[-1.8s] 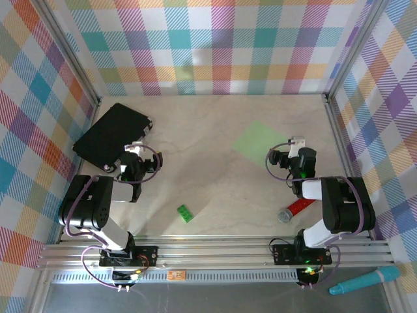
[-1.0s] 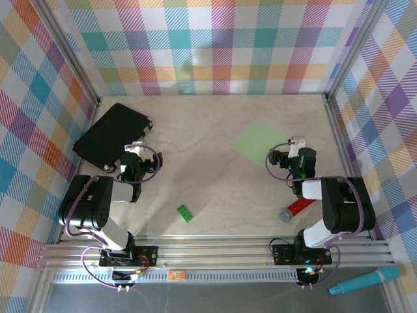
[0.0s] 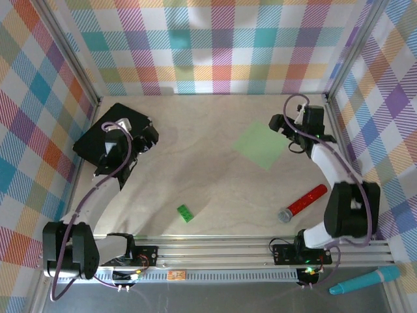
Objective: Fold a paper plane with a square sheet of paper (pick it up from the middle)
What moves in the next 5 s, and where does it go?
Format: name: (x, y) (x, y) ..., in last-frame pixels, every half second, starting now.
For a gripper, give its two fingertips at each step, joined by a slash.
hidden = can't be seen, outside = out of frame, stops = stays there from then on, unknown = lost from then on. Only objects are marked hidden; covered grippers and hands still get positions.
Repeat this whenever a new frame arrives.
green sheet of paper: (262, 145) (261, 145) (250, 151) (226, 177) (224, 177) (221, 176) stops
robot's left gripper: (133, 140)/(152, 131) (164, 156)/(179, 146) (182, 155)/(198, 147) (193, 163)/(207, 156) (208, 176)/(220, 171) (204, 176)/(216, 170) (204, 171)/(223, 167) (209, 174)/(229, 175) stops
robot's right gripper: (274, 122)/(292, 131) (263, 142)/(272, 150) (247, 154)/(256, 160) (229, 179)/(238, 181) (234, 171)/(242, 174) (231, 171)/(239, 175) (247, 153)/(266, 163) (259, 158)/(278, 169) (257, 160)/(276, 171) stops

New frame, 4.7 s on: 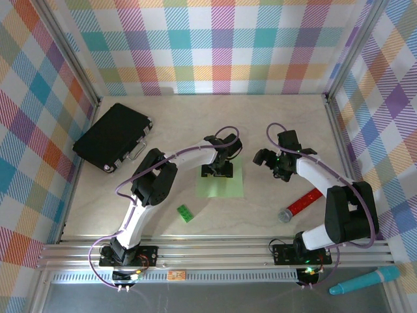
green sheet of paper: (220, 175) (220, 175) (220, 175) (221, 173) (226, 161) (227, 168) (226, 174) stops
robot's left gripper: (209, 175)/(225, 177) (209, 172)/(227, 174) (211, 175)/(228, 176) (213, 175)/(223, 176) (220, 159)/(226, 157) (223, 169)/(226, 168) (219, 173)/(222, 173) (217, 173)/(222, 172) (209, 175)/(220, 173) (210, 176)/(219, 174) (209, 176)/(216, 175)
robot's right gripper: (257, 162)/(276, 173) (257, 162)/(276, 173) (258, 163)/(276, 174) (257, 163)/(275, 175) (252, 156)/(268, 167) (245, 163)/(251, 169) (233, 172)/(235, 174) (232, 176)/(234, 177) (231, 176)/(234, 177) (230, 175)/(234, 177) (238, 161)/(243, 164)

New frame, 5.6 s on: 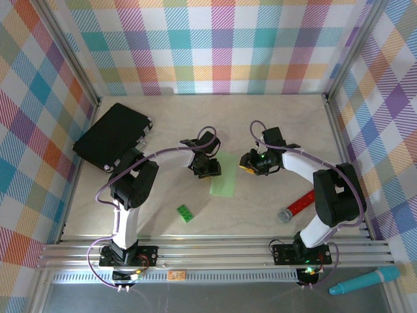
robot's left gripper: (209, 176)/(217, 175) (209, 176)/(217, 175) (209, 176)/(218, 175) (209, 176)/(218, 176) (209, 176)/(218, 176) (207, 164)/(213, 164) (224, 169)/(224, 169) (220, 175)/(221, 175) (203, 174)/(203, 174) (220, 166)/(220, 166) (210, 169)/(210, 169)
robot's right gripper: (240, 165)/(245, 169) (238, 166)/(243, 169) (236, 170)/(239, 173) (230, 174)/(233, 176) stops

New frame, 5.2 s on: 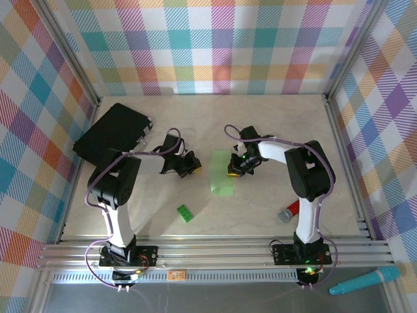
robot's left gripper: (201, 167)/(202, 167) (222, 162)/(222, 162) (207, 160)/(208, 160) (217, 159)/(217, 159) (208, 155)/(208, 155) (204, 150)/(204, 150) (219, 175)/(219, 175) (212, 179)/(212, 179) (216, 175)/(216, 175) (215, 185)/(215, 184) (205, 189)/(205, 189)

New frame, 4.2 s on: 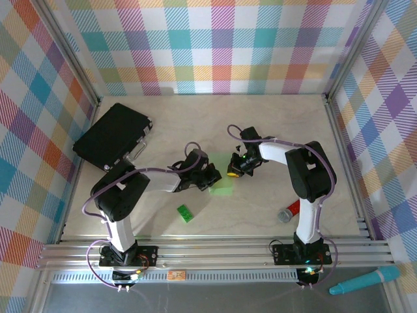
robot's left gripper: (221, 178)/(221, 178) (207, 190)/(207, 190) (216, 181)/(216, 181) (211, 192)/(211, 192) (206, 182)/(206, 182) (212, 174)/(213, 174) (212, 163)/(213, 163) (211, 166)/(212, 165) stops
robot's right gripper: (230, 177)/(231, 177) (230, 177)/(231, 177) (230, 177)/(231, 177) (230, 177)/(231, 177) (227, 175)/(227, 175) (226, 166)/(232, 167) (231, 183)/(239, 188) (231, 184)/(237, 189) (230, 189)/(234, 192) stops

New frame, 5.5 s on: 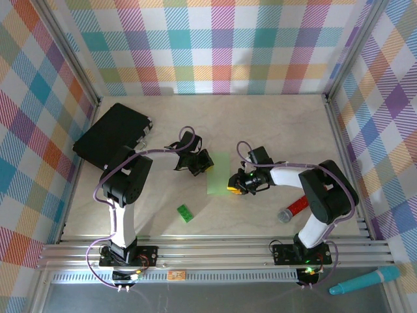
robot's right gripper: (227, 188)/(230, 190) (230, 189)/(230, 189) (228, 185)/(229, 186) (220, 179)/(220, 179) (218, 179)/(218, 180) stops

